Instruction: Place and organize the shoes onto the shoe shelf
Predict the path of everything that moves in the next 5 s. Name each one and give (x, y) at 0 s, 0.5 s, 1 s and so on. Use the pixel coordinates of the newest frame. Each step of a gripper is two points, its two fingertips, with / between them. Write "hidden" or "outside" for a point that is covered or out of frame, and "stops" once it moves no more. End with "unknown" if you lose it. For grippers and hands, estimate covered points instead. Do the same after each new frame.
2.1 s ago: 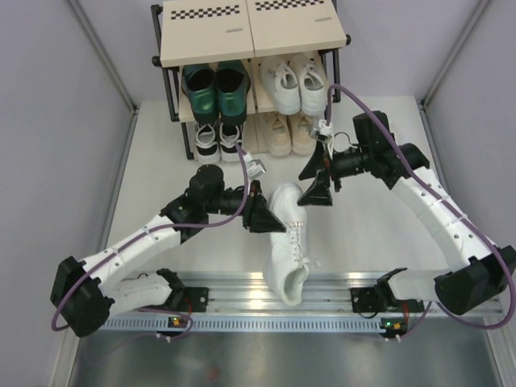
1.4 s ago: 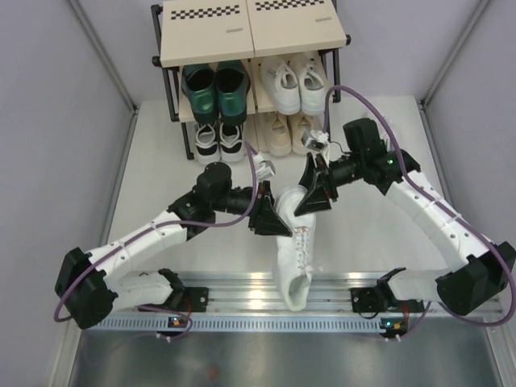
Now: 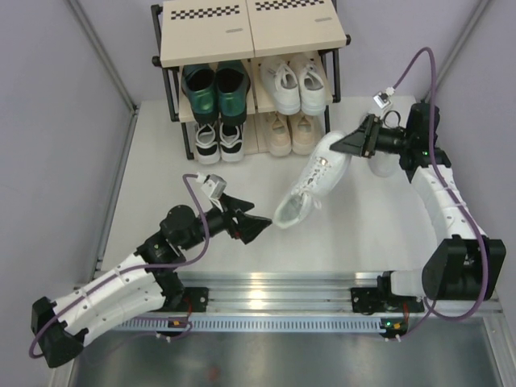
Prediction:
white lace-up sneaker: (314, 179) (312, 171) (311, 169) (312, 169) (310, 180) (299, 191) (285, 175) (269, 146) (246, 128) (176, 184) (156, 210)
left gripper: (272, 222)/(255, 206) (286, 224)/(267, 200) (294, 215)/(273, 191) (291, 202)/(280, 189) (286, 208)/(277, 197) (276, 216)/(266, 204) (265, 199)/(252, 189) (251, 132)/(240, 126) (230, 58)/(224, 61) (241, 145)/(233, 144) (218, 176)/(203, 168)
right gripper: (330, 148)/(336, 142) (331, 140)/(338, 134) (331, 139)/(339, 133) (332, 140)/(339, 134) (330, 145)/(337, 139) (335, 146)/(341, 141) (360, 152)/(367, 149) (364, 163)/(371, 160) (366, 169)/(372, 166) (358, 183)/(365, 179) (354, 187)/(361, 184)

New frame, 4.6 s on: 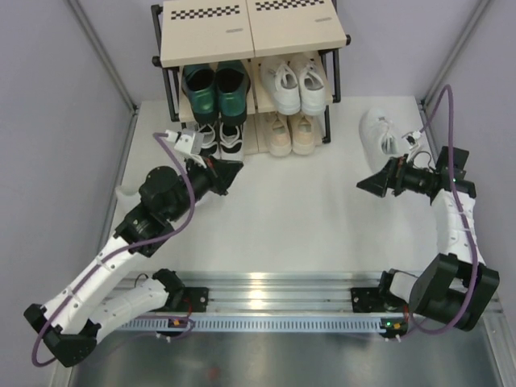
white lace-up sneaker: (161, 196) (154, 214) (153, 219) (155, 220) (157, 219) (199, 224) (244, 232) (268, 219) (277, 204) (277, 199) (282, 197)
left gripper: (244, 164)/(235, 163) (212, 179)/(195, 169) (179, 181)/(167, 171) (157, 187)/(149, 179) (145, 200)/(141, 191) (179, 210)/(181, 201) (226, 214)/(229, 206) (250, 202)/(252, 193) (259, 188)/(262, 179) (259, 184)/(262, 174) (259, 183)/(263, 170)
right gripper: (356, 185)/(363, 182) (354, 188)/(361, 184) (353, 190)/(360, 186) (352, 193)/(360, 189) (352, 196)/(360, 191) (350, 199)/(359, 190) (323, 206)/(330, 199) (307, 210)/(314, 204) (301, 213)/(307, 206) (300, 214)/(306, 207) (307, 214)/(314, 207)

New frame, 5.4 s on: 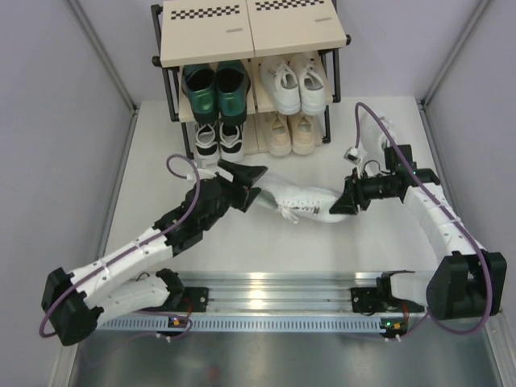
white lace-up sneaker: (298, 199) (301, 207) (304, 214) (306, 221) (306, 221) (306, 222) (307, 220) (297, 185) (278, 134) (244, 55) (223, 26)
left gripper: (261, 189)/(268, 168) (270, 207)/(271, 183) (278, 224)/(275, 198) (287, 238)/(279, 211) (288, 235)/(282, 215) (288, 233)/(284, 219) (288, 228)/(285, 218) (274, 205)/(270, 196) (258, 160)/(254, 152) (240, 75)/(235, 66) (224, 49)/(219, 35)
right gripper: (329, 212)/(335, 205) (331, 215)/(338, 206) (334, 218)/(340, 208) (336, 221)/(342, 210) (336, 221)/(342, 210) (336, 222)/(342, 210) (337, 221)/(342, 209) (354, 201)/(365, 188) (365, 190)/(379, 177) (362, 197)/(375, 184) (362, 200)/(374, 186)

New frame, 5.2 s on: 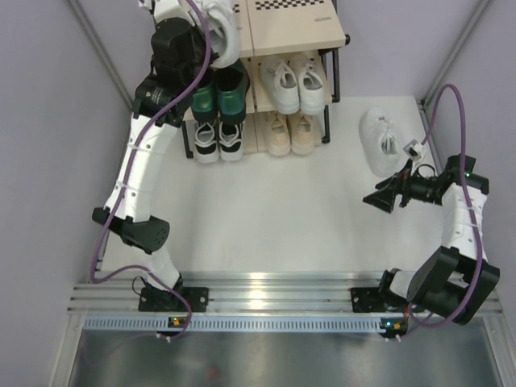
white lace-up sneaker: (218, 24) (214, 23) (209, 23) (203, 23) (202, 23) (205, 21) (210, 20) (216, 18) (222, 15) stops
left gripper: (219, 50)/(214, 34) (216, 37)/(209, 20) (206, 23)/(197, 6) (176, 25)/(171, 8) (168, 33)/(163, 23) (177, 31)/(172, 20) (182, 24)/(179, 13) (190, 19)/(188, 8) (198, 15)/(197, 3) (204, 12)/(203, 1) (193, 21)/(179, 9)
right gripper: (363, 200)/(375, 186) (364, 201)/(376, 188) (364, 202)/(377, 189) (365, 202)/(377, 189) (365, 202)/(377, 189) (366, 202)/(378, 189) (367, 202)/(379, 189) (367, 202)/(379, 189) (368, 202)/(380, 189) (368, 202)/(380, 190) (374, 198)/(386, 188)

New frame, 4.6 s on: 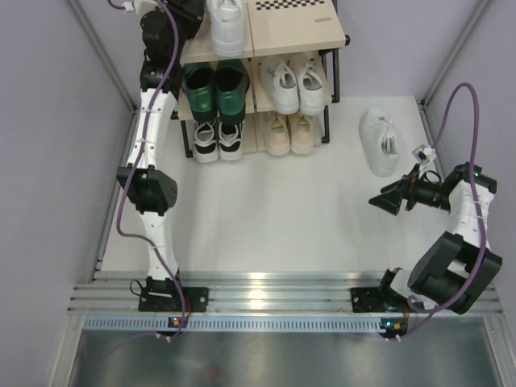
white lace-up sneaker: (381, 142) (381, 142) (381, 142) (381, 142) (381, 142) (381, 142) (376, 153) (364, 173) (344, 191) (329, 204) (321, 217)
left gripper: (205, 11)/(204, 1) (190, 24)/(172, 11) (175, 36)/(141, 22) (178, 94)/(134, 84) (208, 185)/(166, 173) (234, 215)/(198, 193) (272, 219)/(239, 194) (308, 216)/(277, 196) (321, 207)/(299, 194) (325, 207)/(309, 197) (316, 220)/(305, 206)
right gripper: (368, 202)/(381, 190) (375, 197)/(387, 187) (381, 192)/(393, 184) (394, 174)/(405, 167) (394, 143)/(402, 139) (385, 143)/(390, 143) (385, 164)/(391, 167) (380, 186)/(386, 190) (364, 204)/(371, 208) (349, 213)/(357, 212) (332, 210)/(340, 195)

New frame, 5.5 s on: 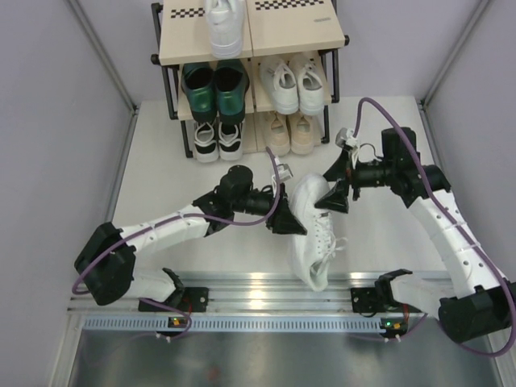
white lace-up sneaker: (312, 231) (315, 240) (316, 232) (320, 215) (326, 203) (326, 201) (325, 201) (324, 198) stops
left gripper: (307, 234)/(300, 216) (308, 240)/(302, 222) (304, 227)/(298, 210) (296, 228)/(287, 207) (289, 240)/(274, 217) (290, 236)/(272, 218) (293, 241)/(275, 215) (303, 234)/(284, 208) (311, 229)/(292, 203) (308, 231)/(288, 205) (307, 230)/(288, 205)
right gripper: (314, 206)/(322, 177) (315, 214)/(320, 183) (319, 207)/(329, 180) (327, 191)/(338, 174) (334, 177)/(342, 171) (336, 174)/(343, 169) (339, 170)/(347, 165) (340, 168)/(347, 163) stops

